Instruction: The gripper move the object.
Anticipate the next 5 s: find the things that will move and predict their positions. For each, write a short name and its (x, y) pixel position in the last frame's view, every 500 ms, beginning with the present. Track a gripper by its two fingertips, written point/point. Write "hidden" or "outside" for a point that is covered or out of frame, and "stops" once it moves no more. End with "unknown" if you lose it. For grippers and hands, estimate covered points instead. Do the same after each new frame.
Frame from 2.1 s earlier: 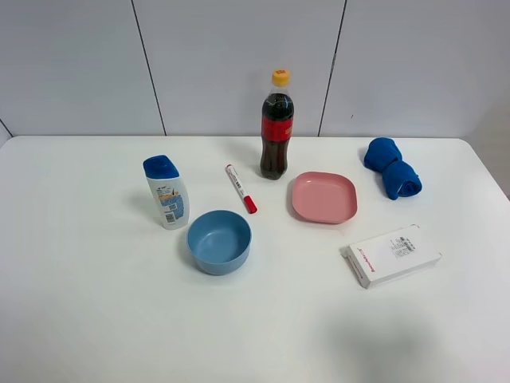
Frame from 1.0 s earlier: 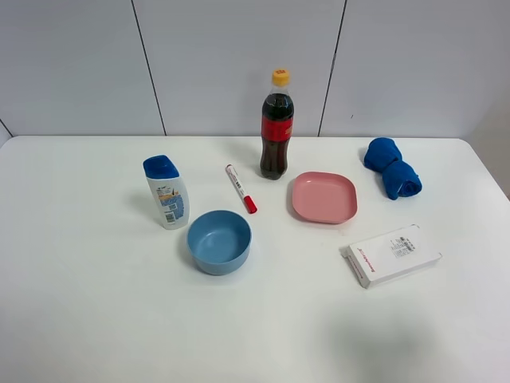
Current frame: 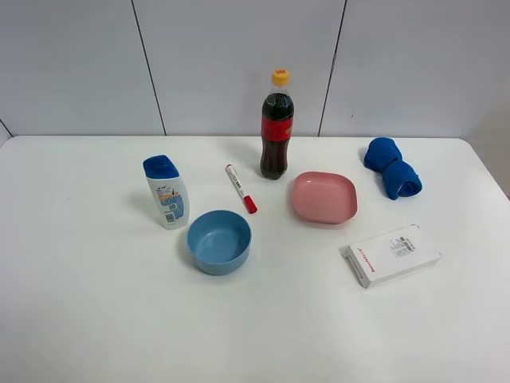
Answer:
rolled blue towel: (393, 168) (393, 168) (393, 168) (393, 168) (393, 168) (393, 165) (386, 152) (369, 132) (306, 162) (292, 199) (294, 238)
black robot gripper: outside (451, 61)/(489, 52) (396, 128)/(452, 121) (391, 155)/(439, 155) (382, 169)/(427, 169) (375, 173)/(408, 171) (379, 164)/(390, 158) (367, 149)/(376, 139) (310, 180)/(319, 167) (296, 221)/(305, 206) (295, 266)/(305, 248)

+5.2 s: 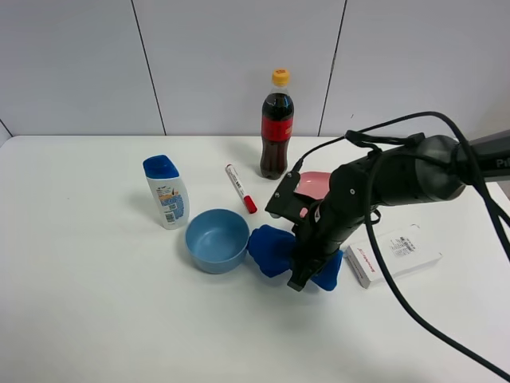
black robot gripper: (295, 287)/(304, 268) (291, 285)/(308, 262) (287, 283)/(312, 255) (294, 256)/(317, 230) (315, 169)/(336, 149) (335, 97)/(355, 81) outside outside outside outside outside

